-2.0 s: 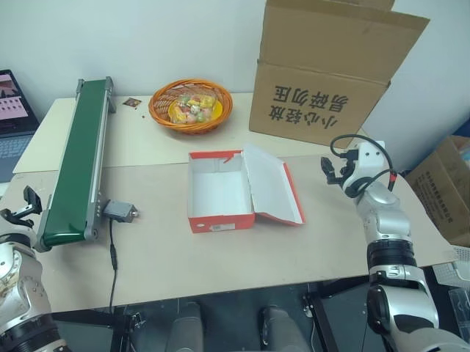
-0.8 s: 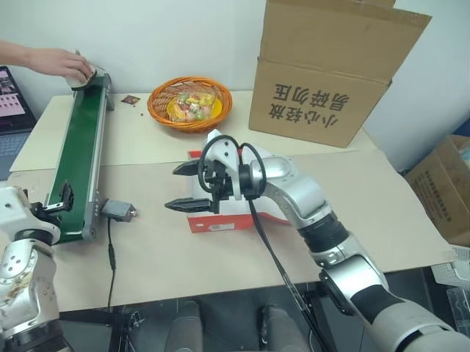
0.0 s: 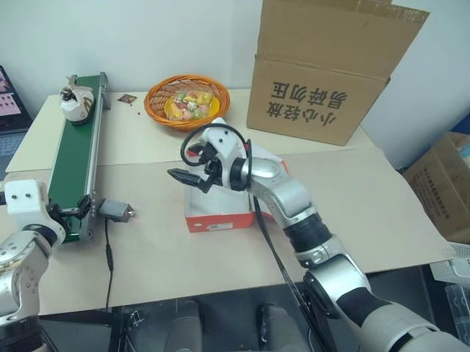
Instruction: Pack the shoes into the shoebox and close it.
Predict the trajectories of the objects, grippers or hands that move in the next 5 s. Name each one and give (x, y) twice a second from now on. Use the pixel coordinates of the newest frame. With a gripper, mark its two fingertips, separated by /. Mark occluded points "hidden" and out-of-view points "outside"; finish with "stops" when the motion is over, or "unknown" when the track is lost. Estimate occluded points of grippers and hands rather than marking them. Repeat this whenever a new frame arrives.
white sneaker with brown logo: (78, 104) (73, 125) (69, 149) (64, 177) (63, 179) (115, 136) (181, 146) (186, 143) (184, 133) (181, 122) (211, 131)
left gripper: (44, 194)/(87, 196) (44, 196)/(86, 199) (44, 196)/(86, 199) (45, 196)/(84, 200) (47, 192)/(79, 196) (99, 156)/(127, 162) (158, 155)/(186, 169) (162, 153)/(189, 168) (159, 151)/(190, 169) (156, 148)/(192, 169) (167, 158)/(195, 180)
right gripper: (167, 171)/(187, 149) (173, 172)/(194, 151) (177, 167)/(199, 148) (178, 165)/(200, 147) (178, 164)/(201, 146) (191, 125)/(201, 138) (177, 145)/(189, 163) (176, 126)/(190, 147) (181, 124)/(191, 137) (187, 120)/(191, 128) (213, 128)/(216, 133)

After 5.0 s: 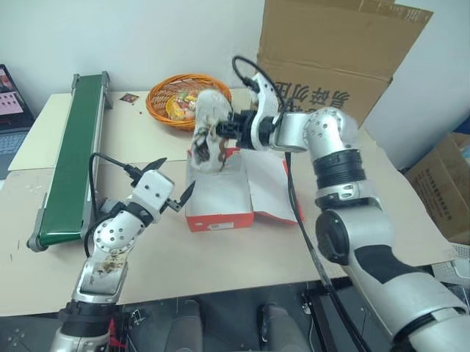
white sneaker with brown logo: (211, 131) (234, 170) (235, 183) (239, 191) (239, 193) (240, 198) stops
white sneaker with brown logo: hidden hidden hidden hidden hidden hidden hidden (84, 75) (82, 93) (79, 109) (73, 130)
red shoebox with hinged lid: (220, 192) (220, 192) (223, 192) (227, 192) (229, 193) (228, 199) stops
left gripper: (167, 158)/(195, 180) (185, 189)/(201, 222) (169, 191)/(182, 225) (175, 190)/(186, 224) (177, 190)/(189, 224) (177, 188)/(189, 223) (129, 160)/(162, 177) (65, 180)/(107, 183) (55, 183)/(97, 187) (51, 183)/(94, 187) (47, 184)/(89, 188)
right gripper: (213, 128)/(216, 133) (234, 158)/(236, 164) (235, 174)/(237, 179) (237, 182)/(240, 186) (230, 182)/(234, 179) (220, 170)/(224, 165) (215, 143)/(235, 136) (206, 170)/(226, 152) (198, 172)/(219, 152) (196, 172)/(217, 152) (191, 197)/(209, 172)

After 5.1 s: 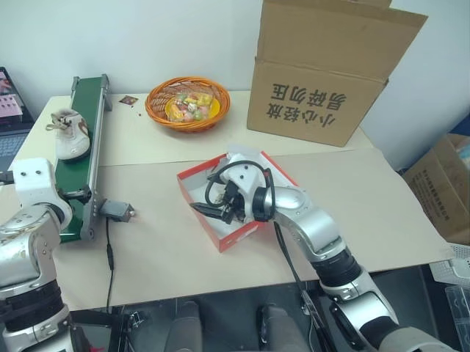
white sneaker with brown logo: (71, 135) (66, 163) (60, 192) (65, 198) (78, 178) (142, 159) (195, 145) (203, 155) (204, 152) (216, 148) (236, 146)
left gripper: (46, 184)/(87, 188) (31, 179)/(71, 181) (35, 195)/(69, 200) (52, 207)/(81, 217) (65, 192)/(96, 203) (126, 171)/(148, 177) (177, 155)/(192, 158) (185, 162)/(200, 164) (184, 156)/(202, 161) (179, 168)/(197, 181) (172, 199)/(182, 217)
right gripper: (189, 205)/(206, 178) (188, 207)/(205, 180) (186, 204)/(204, 176) (183, 194)/(202, 168) (182, 177)/(204, 153) (185, 156)/(202, 156) (189, 138)/(202, 156) (198, 129)/(209, 148) (200, 131)/(206, 141) (212, 125)/(216, 133) (229, 123)/(232, 130)

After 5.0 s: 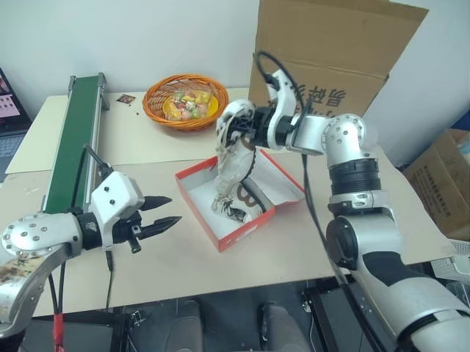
white sneaker with brown logo: (240, 198) (244, 199) (246, 200) (247, 200) (247, 200) (248, 200) (250, 200) (240, 200) (244, 198) (244, 197) hidden
white sneaker with brown logo: (236, 146) (234, 194) (224, 207) (221, 209) (220, 208) (221, 208) (223, 209) (214, 210) (220, 208) (221, 207) hidden
left gripper: (172, 199)/(182, 217) (173, 191)/(183, 208) (173, 193)/(183, 210) (172, 192)/(183, 209) (171, 190)/(181, 207) (171, 189)/(182, 205) (175, 185)/(186, 202) (179, 181)/(189, 198) (180, 183)/(189, 199) stops
right gripper: (229, 123)/(232, 130) (216, 184)/(220, 188) (205, 199)/(209, 201) (200, 198)/(204, 193) (209, 181)/(212, 176) (237, 157)/(241, 154) (315, 157)/(318, 159) (302, 217)/(306, 214) (288, 184)/(291, 181) (273, 172)/(277, 168) (240, 195)/(244, 191)

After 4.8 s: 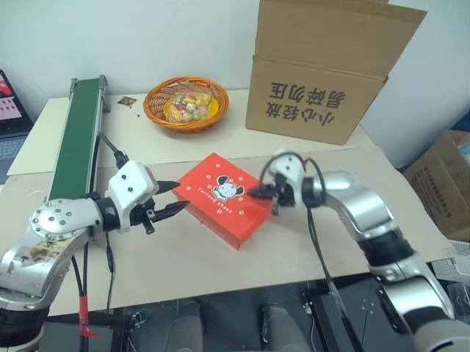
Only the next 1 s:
left gripper: (181, 184)/(190, 202) (177, 186)/(187, 203) (148, 165)/(165, 174)
right gripper: (247, 193)/(250, 189) (230, 199)/(234, 194) (248, 160)/(252, 158)

